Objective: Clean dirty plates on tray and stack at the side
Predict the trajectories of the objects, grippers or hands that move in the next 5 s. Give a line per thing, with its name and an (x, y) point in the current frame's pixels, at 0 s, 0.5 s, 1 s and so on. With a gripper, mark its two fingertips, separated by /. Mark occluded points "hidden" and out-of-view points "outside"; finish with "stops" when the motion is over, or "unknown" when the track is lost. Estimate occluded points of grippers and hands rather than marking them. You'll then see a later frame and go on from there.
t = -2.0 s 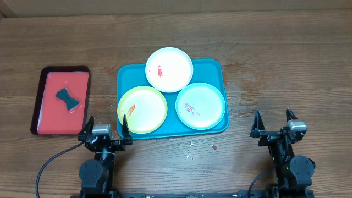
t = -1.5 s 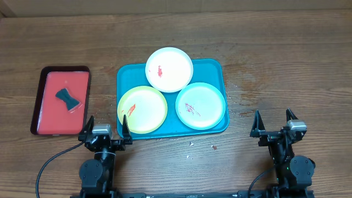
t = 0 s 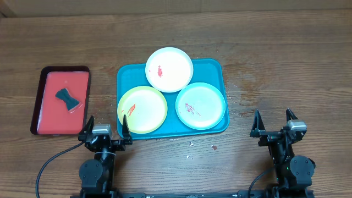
robot's left gripper: (93, 118)/(123, 116) (89, 112)/(121, 111) (73, 111)/(110, 108) (64, 77)/(101, 74) (46, 80)/(76, 63) (43, 99)/(60, 76) (54, 101)/(70, 80) (56, 105)/(70, 88) (57, 104)/(69, 89) (62, 99)/(63, 98) (64, 117)/(80, 98)

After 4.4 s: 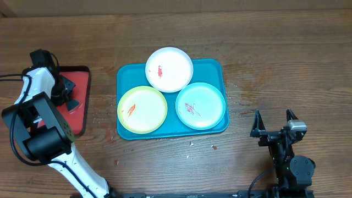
robot's left gripper: (62, 99)/(64, 97) (60, 116)/(76, 98) (75, 106)/(76, 105) (56, 107)/(73, 88) (62, 98)/(63, 96) (71, 105)/(74, 101) (68, 112)/(84, 94) (77, 106)/(77, 106) (58, 103)/(73, 87) (59, 100)/(66, 93) (70, 106)/(71, 106)

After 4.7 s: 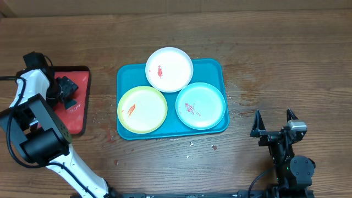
green and orange sponge: (65, 98) (66, 100) (67, 102) hidden (67, 102) (65, 99) (65, 99) (65, 99) (65, 99) (60, 92) (53, 82)
robot's left gripper: (54, 110)/(72, 93) (68, 107)/(73, 102) (61, 99)/(67, 92) (61, 117)/(79, 101) (72, 111)/(72, 111) (64, 102)/(64, 102) (65, 114)/(75, 103) (62, 106)/(70, 98) (57, 103)/(71, 92) (65, 100)/(65, 100) (51, 81)/(51, 81)

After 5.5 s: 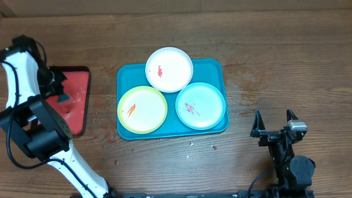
green and orange sponge: (59, 92) (57, 96) (45, 85) (45, 90) (86, 76) (136, 99) (149, 106) stops
robot's left gripper: (59, 91)/(59, 91) (56, 97)/(56, 97) (43, 85)/(43, 85) (45, 90)/(45, 90) (90, 73)/(91, 73) (144, 96)/(144, 96) (141, 107)/(148, 106) (123, 61)/(149, 57) stops
robot's right gripper: (256, 111)/(286, 109) (256, 111)/(285, 109) (256, 111)/(285, 109) (256, 111)/(285, 109) (256, 111)/(286, 109) (256, 111)/(286, 109) (256, 111)/(285, 109) (256, 111)/(285, 109) (251, 111)/(281, 105) (261, 131)/(302, 113) (245, 93)/(275, 73)

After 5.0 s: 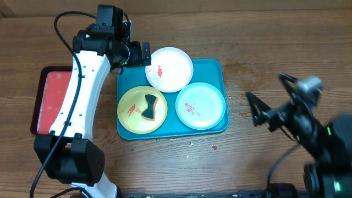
robot's left gripper: (123, 62)/(150, 58) (123, 62)/(150, 58) (123, 62)/(150, 58) (123, 62)/(150, 58) (123, 62)/(150, 58) (123, 62)/(150, 58) (123, 64)/(149, 59) (110, 78)/(136, 72) (127, 91)/(137, 89) (140, 101)/(153, 100) (141, 103)/(153, 103)
robot's right gripper: (245, 93)/(275, 73) (220, 82)/(233, 77) (210, 86)/(234, 85) (187, 79)/(207, 73) (165, 70)/(178, 70) (167, 81)/(184, 82) (157, 100)/(169, 99) (163, 109)/(174, 109) (165, 110)/(169, 111) stops

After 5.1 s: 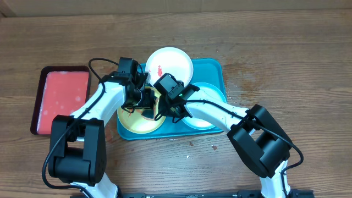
green and orange sponge: (150, 107) (144, 109) (137, 105) (135, 104) (138, 109) (124, 107) (101, 92) (62, 98) (59, 100) stops
yellow plate: (142, 109) (142, 109) (142, 109) (142, 109) (142, 110) (140, 110) (141, 100) (146, 76) (148, 71) (142, 75) (137, 80)
robot's left gripper: (142, 103)/(154, 102) (143, 107)/(147, 107) (124, 106)/(124, 106) (142, 101)/(142, 101) (132, 108)/(132, 108) (117, 109)/(117, 109) (97, 79)/(97, 79) (54, 96)/(54, 96) stops
robot's right gripper: (165, 110)/(169, 110) (165, 110)/(169, 110) (165, 110)/(169, 110) (164, 110)/(169, 110) (165, 110)/(169, 111) (164, 111)/(166, 111) (159, 96)/(159, 96) (168, 66)/(168, 66) (155, 62)/(155, 62) (151, 64)/(151, 64) (148, 67)/(148, 67)

